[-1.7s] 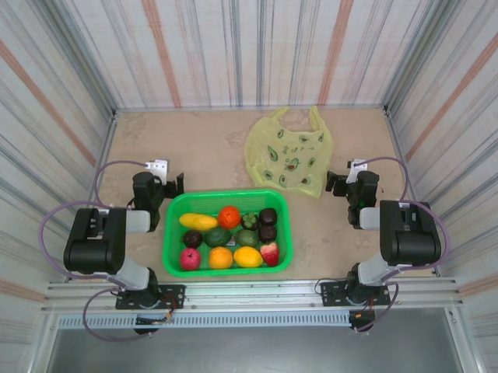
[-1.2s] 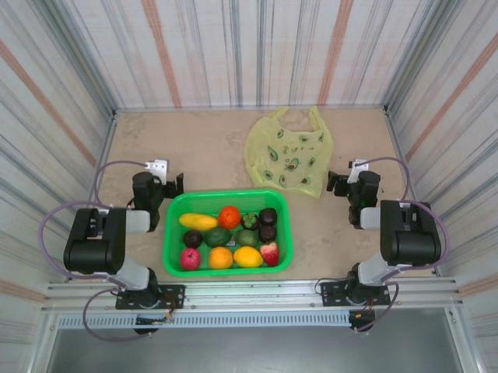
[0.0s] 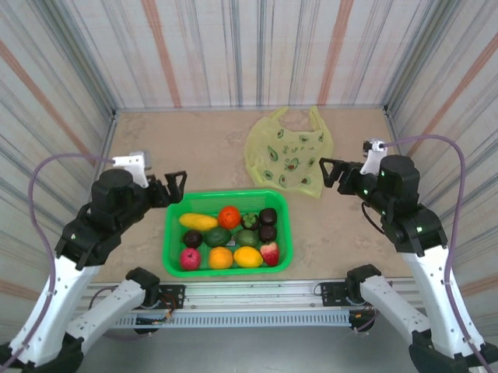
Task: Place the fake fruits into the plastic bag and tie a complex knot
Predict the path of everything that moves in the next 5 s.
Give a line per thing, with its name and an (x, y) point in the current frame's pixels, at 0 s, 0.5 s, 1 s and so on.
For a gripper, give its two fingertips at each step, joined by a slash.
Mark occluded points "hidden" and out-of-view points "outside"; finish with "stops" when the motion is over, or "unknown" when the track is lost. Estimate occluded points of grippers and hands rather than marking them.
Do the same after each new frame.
green plastic basket of fake fruit: (227, 232) (227, 232) (227, 232) (229, 231) (231, 209) (228, 171) (227, 164) stops
yellow-green avocado-print plastic bag: (289, 155) (289, 155) (289, 155) (290, 152) (320, 150) (348, 154) (322, 130) (246, 174) (234, 200) (238, 203) (241, 204)
mangosteen with green cap: (250, 221) (250, 221) (250, 221) (252, 221) (251, 199) (246, 162) (244, 155) stops
dark purple round fruit: (192, 239) (192, 239) (192, 239) (194, 238) (196, 218) (196, 182) (195, 174) stops
long yellow mango: (198, 221) (198, 221) (198, 221) (200, 221) (202, 201) (199, 168) (198, 160) stops
robot's left gripper: (158, 177)/(186, 174) (152, 224)/(181, 215) (158, 241)/(184, 228) (168, 237)/(184, 224) (174, 218)/(185, 209) (172, 174)/(183, 163) (150, 153)/(169, 136) (146, 150)/(168, 135) (164, 162)/(188, 153) (190, 146)/(211, 140) (198, 152)/(210, 149)
robot's right gripper: (321, 161)/(348, 165) (301, 188)/(327, 195) (306, 185)/(331, 195) (319, 166)/(328, 172) (345, 163)/(345, 163) (357, 162)/(357, 162) (311, 130)/(311, 130) (268, 184)/(268, 184) (279, 214)/(279, 214) (287, 210)/(287, 210) (291, 208)/(291, 208)

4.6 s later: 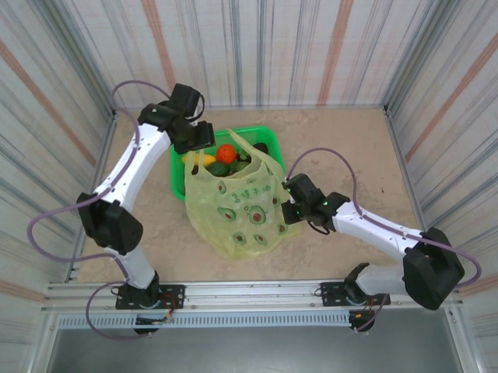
green plastic basket of fake fruit: (227, 164) (227, 164) (227, 164) (227, 164) (227, 164) (257, 145) (279, 134) stops
yellow-green avocado-print plastic bag: (239, 204) (242, 204) (244, 203) (233, 206) (231, 205) (231, 197) (234, 183) (222, 150) (229, 174) (231, 196) (231, 196)
mangosteen with green cap: (244, 155) (244, 155) (244, 155) (244, 155) (244, 155) (277, 142) (301, 134) stops
dark purple round fruit: (195, 174) (195, 174) (195, 174) (195, 174) (195, 174) (225, 147) (252, 131) hidden (252, 131) stops
long yellow mango: (198, 160) (198, 160) (198, 160) (198, 160) (198, 160) (234, 137) (261, 121) stops
robot's left gripper: (192, 148)/(212, 142) (202, 152)/(208, 150) (202, 146)/(202, 146) (180, 150)/(180, 150) (182, 145)/(182, 145) (182, 139)/(182, 139) (195, 119)/(195, 119) (221, 94)/(222, 94) (223, 188)/(223, 188) (224, 199)/(224, 199) (223, 200)/(223, 200)
robot's right gripper: (288, 209)/(288, 209) (292, 208)/(292, 208) (284, 202)/(301, 197) (286, 153)/(302, 156) (275, 153)/(284, 156) (303, 144)/(307, 147) (319, 131)/(332, 140) (300, 125)/(307, 126) (270, 161)/(275, 158) (243, 193)/(259, 182) (226, 209)/(241, 197)

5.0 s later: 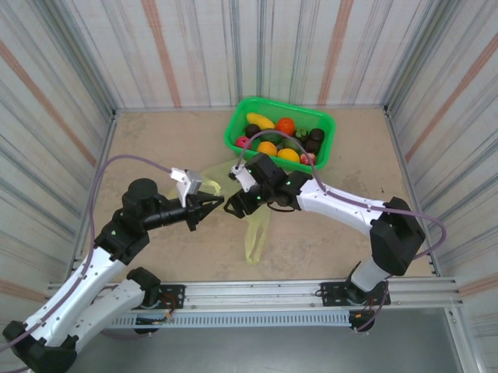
yellow-green avocado-print plastic bag: (231, 196) (230, 194) (229, 196) (228, 198) (227, 197) (226, 197) (228, 198) (230, 199) (231, 192) (231, 184) (232, 176)
robot's left gripper: (223, 200)/(223, 200) (219, 201)/(219, 201) (213, 188)/(222, 196) (210, 183)/(219, 191) (205, 178)/(218, 188) (202, 174)/(216, 184) (206, 168)/(214, 175) (209, 169)/(220, 176) (211, 172)/(212, 172) (198, 194)/(199, 194) (188, 193)/(189, 193)
robot's right gripper: (226, 209)/(241, 197) (234, 189)/(234, 189) (234, 187)/(234, 187) (234, 187)/(234, 187) (235, 187)/(235, 187) (235, 187)/(235, 187) (233, 188)/(233, 188) (232, 191)/(232, 191) (234, 190)/(234, 190) (255, 168)/(255, 168) (246, 152)/(246, 152)

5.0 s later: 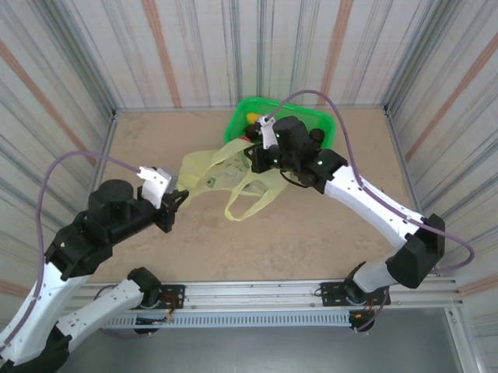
green plastic basket of fake fruit: (279, 134) (279, 134) (280, 135) (287, 141) (301, 150) stops
yellow-green avocado-print plastic bag: (232, 176) (226, 193) (222, 207) (225, 204) (225, 206) (225, 205) (225, 204) (226, 204) (226, 205) (226, 205) (223, 196)
mangosteen with green cap: hidden hidden (302, 136) (309, 141) (320, 149) (321, 147) (321, 137) (321, 128) (262, 148) (218, 168) (217, 174)
dark purple round fruit: (252, 131) (252, 131) (253, 132) (258, 138) (269, 148) (269, 148) (269, 148) (269, 148) hidden hidden hidden
long yellow mango: (261, 122) (261, 122) (261, 123) (267, 128) (277, 138) stops
robot's left gripper: (188, 193)/(188, 193) (187, 174)/(187, 174) (202, 167)/(202, 167) (202, 162)/(202, 162) (203, 162)/(203, 162) (205, 160)/(205, 160) (207, 159)/(207, 159) (206, 155)/(206, 155) (204, 158)/(204, 158) (206, 163)/(206, 164) (208, 142)/(208, 142)
robot's right gripper: (246, 152)/(246, 152) (246, 153)/(258, 150) (302, 151)/(302, 151) (329, 171)/(330, 171) (327, 143)/(342, 147) (315, 145)/(331, 149) (311, 147)/(326, 150) (316, 130)/(329, 134) (256, 144)/(268, 145) (203, 168)/(211, 167) (197, 177)/(206, 176)

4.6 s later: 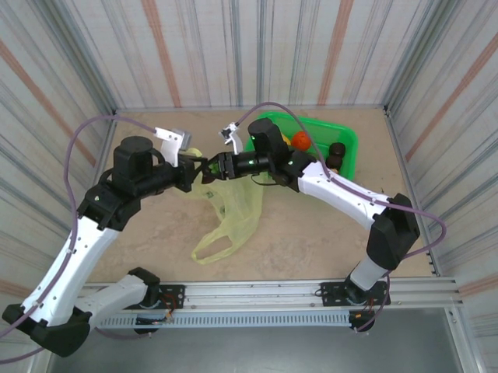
yellow-green avocado-print plastic bag: (226, 204) (222, 194) (219, 184) (216, 174) (212, 189) (215, 180) stops
mangosteen with green cap: (211, 172) (219, 175) (227, 177) (235, 180) (237, 185) (231, 170) stops
robot's left gripper: (206, 162)/(206, 162) (208, 141)/(208, 141) (200, 147)/(200, 147) (200, 146)/(200, 146) (210, 169)/(210, 169) (218, 187)/(218, 187) (212, 175)/(212, 175) (213, 173)/(213, 173) stops
robot's right gripper: (200, 171)/(209, 170) (199, 175)/(209, 173) (236, 170)/(251, 166) (218, 176)/(239, 170) (218, 169)/(232, 166) (218, 159)/(231, 158) (220, 172)/(229, 172) (267, 129)/(276, 132) (266, 143)/(279, 144) (263, 152)/(280, 152) (258, 147)/(274, 147)

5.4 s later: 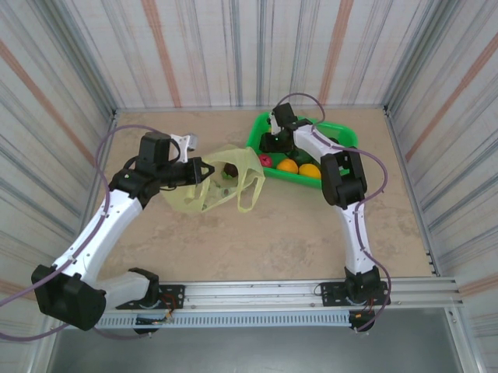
dark purple round fruit: (267, 145) (276, 140) (252, 154) (222, 173) (206, 176) stops
robot's left gripper: (213, 170)/(213, 170) (213, 167)/(213, 167) (209, 163)/(209, 163) (208, 162)/(208, 162) (203, 155)/(203, 155) (203, 161)/(203, 161) (204, 161)/(204, 161) (206, 161)/(206, 161) (212, 158)/(212, 158) stops
robot's right gripper: (260, 148)/(272, 148) (271, 149)/(283, 149) (249, 145)/(261, 139) (220, 196)/(230, 186) (202, 179)/(219, 169) (214, 179)/(223, 173) (255, 145)/(264, 143) (279, 133)/(296, 131) (275, 145)/(293, 140) (266, 144)/(283, 138) (271, 146)/(281, 143)

